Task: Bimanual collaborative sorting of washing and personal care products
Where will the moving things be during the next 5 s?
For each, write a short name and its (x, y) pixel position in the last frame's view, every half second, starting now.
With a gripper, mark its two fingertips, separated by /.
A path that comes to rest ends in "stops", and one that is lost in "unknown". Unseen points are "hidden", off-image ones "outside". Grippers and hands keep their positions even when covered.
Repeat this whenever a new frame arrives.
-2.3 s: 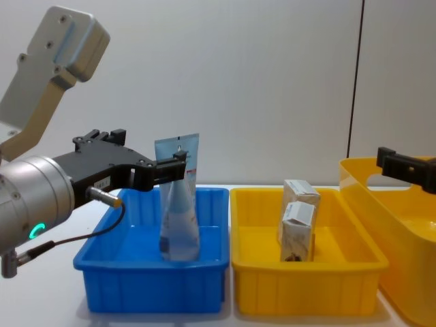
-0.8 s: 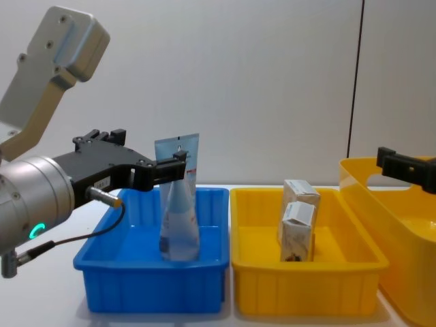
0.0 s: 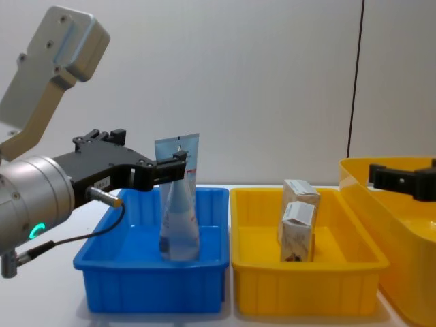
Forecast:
white and yellow carton: (298, 239) (298, 239) (298, 239) (298, 239) (298, 239) (298, 239) (296, 239) (293, 238) (290, 238) (280, 218) (275, 166)
right gripper: (373, 174)/(435, 167) (342, 173)/(402, 167) (301, 189)/(359, 173) (279, 210)/(335, 191) (267, 226)/(321, 208) (263, 235)/(317, 218) (262, 240)/(315, 223) (268, 239)/(309, 226) (275, 237)/(300, 229) (267, 214)/(291, 206) (265, 160)/(289, 153)

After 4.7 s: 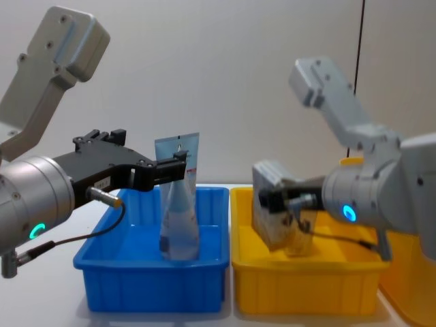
white and yellow carton: (274, 204) (275, 140) (318, 100) (366, 117) (405, 149) (433, 117) hidden hidden hidden hidden hidden
left gripper: (182, 165)/(121, 138) (182, 165)/(121, 138) (182, 165)/(121, 138) (182, 165)/(121, 138) (182, 165)/(121, 138) (182, 165)/(121, 138) (182, 165)/(121, 138) (182, 165)/(121, 138) (182, 165)/(121, 138) (183, 167)/(122, 140) (188, 170)/(128, 147)
right gripper: (262, 199)/(286, 191) (266, 134)/(290, 128) (310, 93)/(333, 90) (356, 109)/(379, 107) (394, 142)/(417, 138) (433, 108)/(435, 106) outside outside outside (435, 166)/(435, 160) (435, 167)/(435, 161)

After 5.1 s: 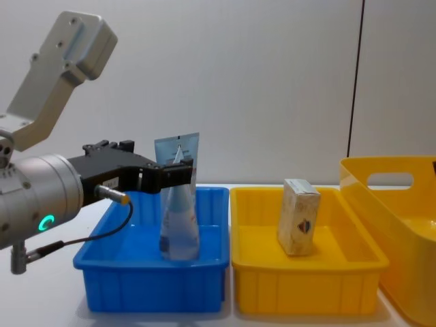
left gripper: (189, 171)/(129, 149) (190, 181)/(132, 161) (193, 189)/(136, 172) (200, 191)/(145, 177) (203, 195)/(149, 183) (205, 196)/(151, 184) (206, 196)/(152, 184) (207, 197)/(153, 184) (209, 200)/(155, 186) (209, 201)/(159, 188) (200, 199)/(170, 191)

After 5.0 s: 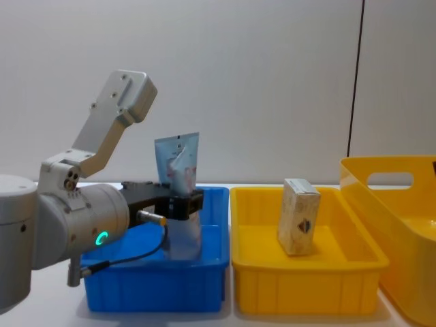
blue and white tube with red logo: (183, 211) (183, 211) (178, 191) (169, 158) (179, 124) (211, 97) (243, 84) (262, 81) (268, 84) (272, 89) (274, 99)
left gripper: (200, 199)/(170, 191) (195, 198)/(176, 193) (187, 176)/(174, 172) (179, 140)/(165, 136) (188, 103)/(175, 100) (219, 75)/(207, 74) (252, 63)/(240, 62) (270, 61)/(258, 60) (276, 64)/(264, 63) (279, 69)/(266, 68) (281, 79)/(268, 78)
right gripper: (435, 167)/(435, 161) (435, 167)/(435, 161) (435, 167)/(435, 161) (435, 167)/(435, 161) (422, 159)/(435, 151) (392, 138)/(430, 126) (355, 121)/(400, 98) (339, 135)/(376, 99) (337, 153)/(371, 112) (337, 160)/(371, 120) (320, 158)/(357, 123)

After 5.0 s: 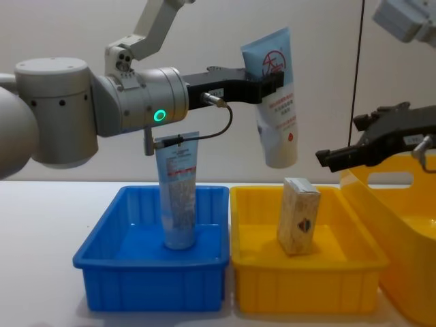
blue and white tube with red logo: (274, 99) (281, 106) (282, 110) (282, 115) (283, 117) (283, 117) (283, 117) (281, 118) (304, 110) (344, 94) (383, 78)
left gripper: (281, 79)/(268, 78) (288, 84)/(276, 83) (289, 89)/(277, 87) (290, 94)/(278, 92) (290, 95)/(278, 93) (290, 96)/(278, 94) (290, 96)/(278, 94) (296, 97)/(271, 91) (302, 98)/(265, 89) (304, 99)/(262, 88) (307, 100)/(260, 87)
right gripper: (320, 158)/(357, 123) (298, 161)/(337, 129) (286, 163)/(326, 131) (275, 165)/(314, 133) (265, 165)/(308, 134) (265, 159)/(298, 139) (268, 153)/(290, 142) (269, 153)/(290, 143) (294, 143)/(315, 133) (336, 125)/(356, 115) (377, 106)/(397, 98)

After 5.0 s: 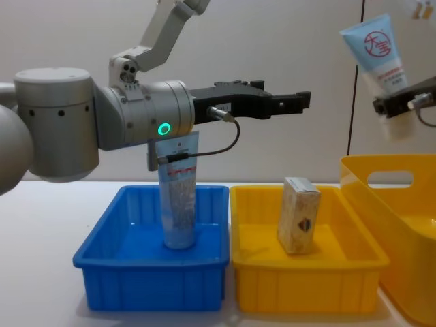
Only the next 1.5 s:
blue and white tube with red logo: (383, 78) (392, 96) (403, 123) (414, 187)
right gripper: (377, 106)/(397, 98) (388, 123)/(407, 114) (403, 150)/(421, 138) (413, 177)/(433, 156)

